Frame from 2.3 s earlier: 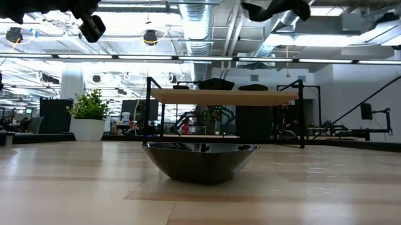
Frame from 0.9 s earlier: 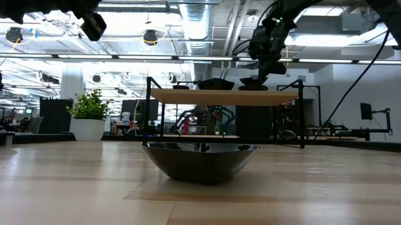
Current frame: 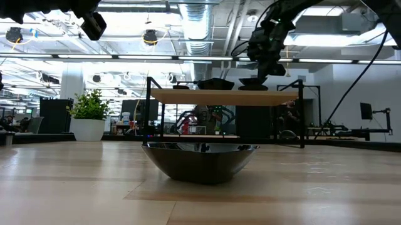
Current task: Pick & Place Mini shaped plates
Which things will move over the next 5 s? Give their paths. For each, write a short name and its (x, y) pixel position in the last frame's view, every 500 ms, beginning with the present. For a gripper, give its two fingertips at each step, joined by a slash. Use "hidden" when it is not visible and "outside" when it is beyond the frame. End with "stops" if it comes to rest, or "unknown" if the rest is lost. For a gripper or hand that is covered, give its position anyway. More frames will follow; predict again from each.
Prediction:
robot's right gripper: (257, 81)/(257, 81) (258, 86)/(258, 86) (257, 86)/(257, 86) (257, 85)/(258, 87) (261, 72)/(263, 74) (264, 11)/(265, 14) outside (271, 5)/(270, 11) outside/(286, 5) (297, 12)/(295, 18) (294, 32)/(293, 37)

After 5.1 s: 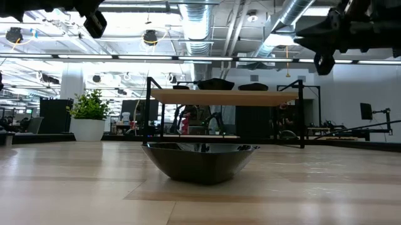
robot's left gripper: outside outside (165, 24)/(168, 14) (161, 47)/(168, 37) (173, 51)/(181, 41) (159, 63)/(170, 55) (170, 66)/(179, 60) (173, 101)/(183, 95) (164, 104)/(175, 98) (159, 125)/(171, 119) (168, 124)/(180, 117)
robot's right gripper: (294, 34)/(292, 40) (297, 35)/(294, 40) (300, 30)/(297, 36) (301, 30)/(298, 35) (301, 31)/(298, 36) (301, 31)/(298, 36) (301, 31)/(298, 36) (301, 32)/(298, 38) (301, 34)/(297, 39) (299, 39)/(296, 44) (298, 43)/(295, 48)

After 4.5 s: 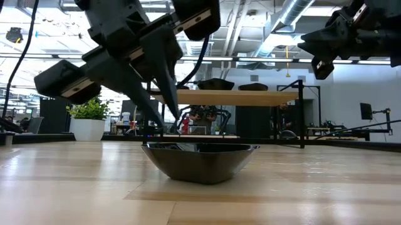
black mini plate: (200, 162) (200, 162) (200, 162) (200, 162) (200, 162) (200, 162) (208, 157) (224, 113) (239, 46) (230, 41) (229, 42)
robot's left gripper: (159, 125)/(171, 119) (168, 124)/(180, 117) (167, 123)/(179, 116) (146, 137)/(174, 121) (151, 140)/(181, 122) (152, 160)/(183, 143) (166, 154)/(171, 152) (192, 113)/(192, 112) (219, 54)/(219, 54) (213, 45)/(213, 45) (212, 46)/(212, 46)
robot's right gripper: (299, 39)/(296, 44) (298, 43)/(295, 48) (298, 43)/(295, 48) (298, 43)/(295, 48) (298, 43)/(295, 48) (298, 43)/(295, 48) (298, 43)/(295, 48) (297, 42)/(296, 48) (305, 3)/(302, 10) outside outside/(252, 1)

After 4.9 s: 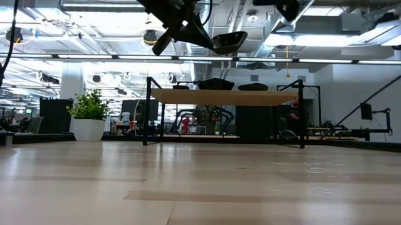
black mini plate: (229, 43) (229, 41) (229, 40) (229, 40) (229, 38) (230, 37) (231, 36) (239, 44) (247, 57) (254, 63) (252, 74)
robot's left gripper: (212, 46)/(212, 46) (213, 45)/(213, 45) (213, 45)/(213, 45) (213, 45)/(213, 45) (214, 44)/(214, 44) (215, 41)/(216, 40) (207, 26)/(214, 16) (181, 19)/(187, 8) (158, 18)/(160, 7) (147, 17)/(148, 7) outside
robot's right gripper: outside (245, 11)/(246, 19) (238, 23)/(240, 28) (232, 26)/(234, 29) (232, 27)/(233, 28) (231, 26)/(231, 26) (233, 28)/(233, 28) (245, 37)/(245, 37) (252, 56)/(252, 56) (257, 63)/(257, 63) (256, 73)/(256, 73)

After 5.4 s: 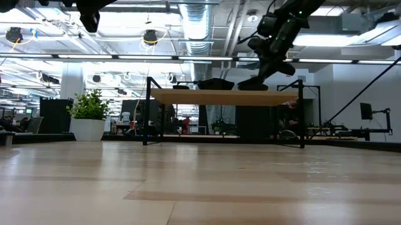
robot's left gripper: outside outside outside outside outside (111, 12)/outside (120, 35)/(118, 26) (121, 50)/(120, 42) (116, 53)/(114, 46) (110, 57)/(108, 50) (110, 51)/(106, 43)
robot's right gripper: (256, 81)/(256, 81) (256, 83)/(256, 83) (257, 83)/(260, 85) (266, 44)/(267, 45) (310, 22)/(310, 23) (321, 34)/(321, 36) (314, 53)/(314, 55) (305, 59)/(305, 60) (308, 53)/(307, 55) (309, 67)/(308, 68) (309, 70)/(309, 71)

